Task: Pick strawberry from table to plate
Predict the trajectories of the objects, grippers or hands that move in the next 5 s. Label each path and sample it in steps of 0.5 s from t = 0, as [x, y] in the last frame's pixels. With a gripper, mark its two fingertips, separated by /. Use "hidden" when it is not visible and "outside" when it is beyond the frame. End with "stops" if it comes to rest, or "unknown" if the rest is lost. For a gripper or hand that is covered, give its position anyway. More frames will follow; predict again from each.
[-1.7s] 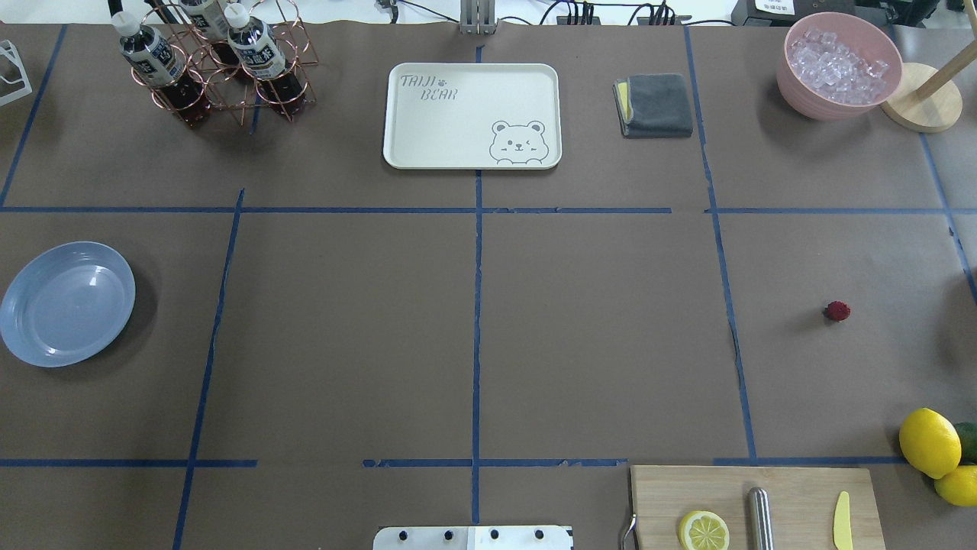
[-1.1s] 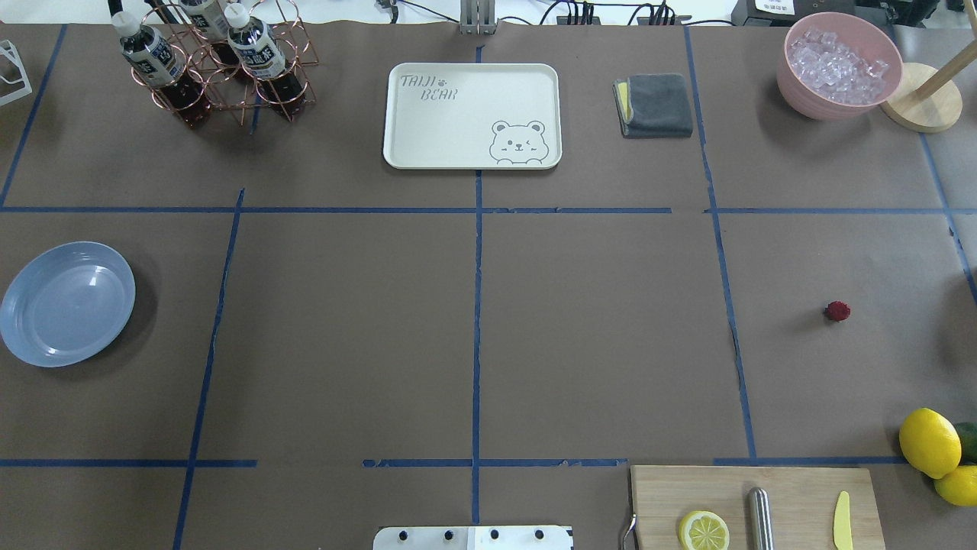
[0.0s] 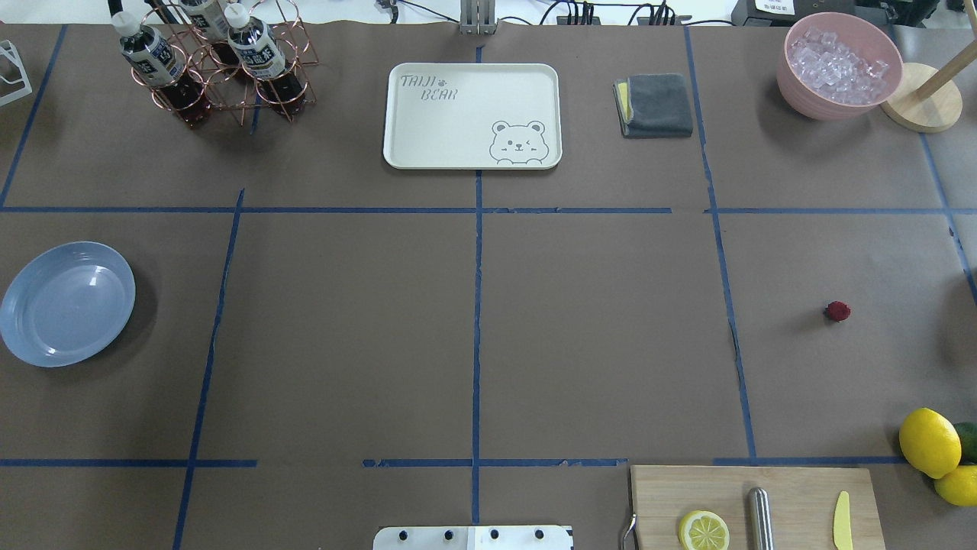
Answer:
blue plate: [67, 304] [67, 304] [67, 304] [67, 304] [67, 304] [82, 303] [142, 283] [239, 273] [403, 313] [473, 339] [482, 345]
robot's left gripper: outside outside/[1, 284] outside/[28, 291] [6, 290]/[40, 303] [13, 296]/[38, 306] [32, 295]/[37, 297] [79, 268]/[82, 269] [192, 279]/[195, 279] [371, 329]/[374, 329] [409, 350]/[412, 350] [427, 354]/[429, 353]

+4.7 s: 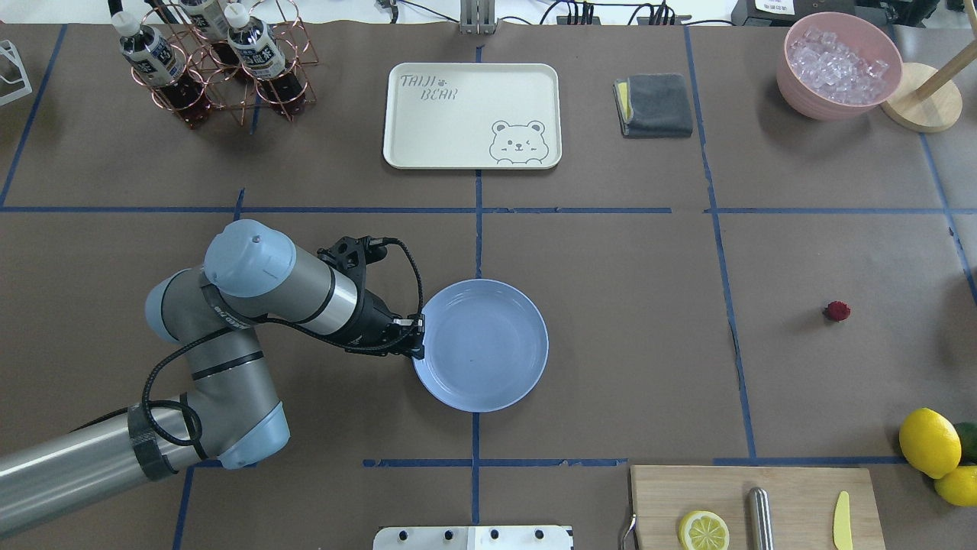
red strawberry: [837, 312] [837, 312] [837, 312] [837, 312] [837, 312] [837, 312] [837, 312] [837, 312] [824, 308] [810, 305] [688, 333]
robot's left gripper: [419, 354]/[422, 353] [427, 353]/[430, 352] [414, 349]/[435, 345] [385, 344]/[418, 337] [362, 348]/[397, 340] [359, 348]/[393, 340] [354, 348]/[389, 340] [354, 348]/[388, 340] [353, 348]/[388, 340] [352, 346]/[386, 338] [301, 314]/[335, 306]
robot's right gripper: outside outside outside [933, 297]/outside [852, 311]/[906, 307] [827, 311]/[879, 306] [815, 313]/[863, 308] [810, 314]/[853, 309] [816, 314]/[840, 311] [798, 304]/[817, 302] [661, 332]/[681, 335]

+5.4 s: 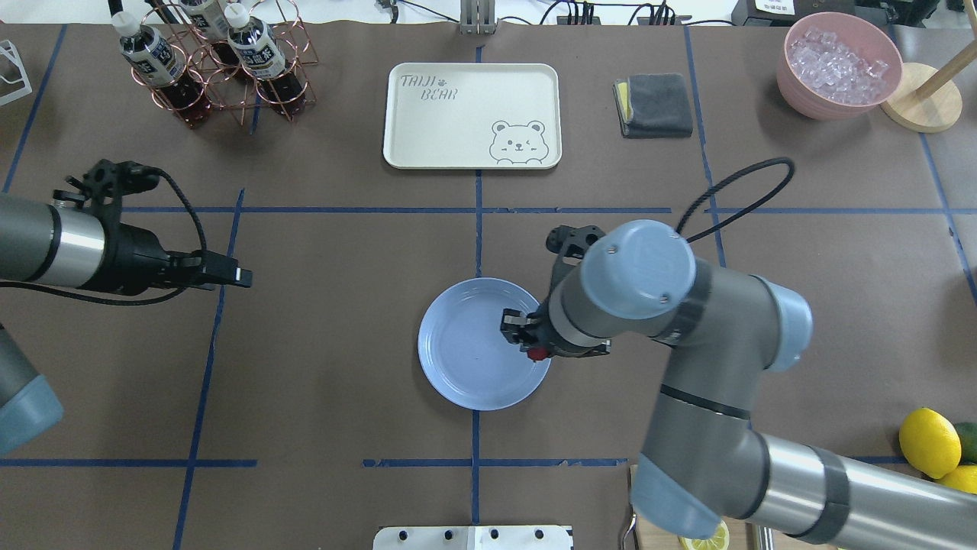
red strawberry: [537, 350] [475, 336] [472, 341] [479, 345] stops
robot's left gripper: [222, 284]/[256, 281] [139, 252]/[174, 255] [134, 249]/[170, 252] [135, 249]/[171, 253] [136, 250]/[172, 254] [136, 251]/[172, 254] [136, 251]/[172, 254] [118, 257]/[154, 265] outside/[19, 263] outside outside
robot's right gripper: [525, 346]/[547, 350] [455, 329]/[476, 335] [461, 337]/[481, 342] [468, 340]/[488, 345] [473, 341]/[493, 346] [473, 339]/[495, 345] [456, 329]/[511, 344] [510, 309]/[569, 325] [697, 288]/[761, 292] [943, 246]/outside outside

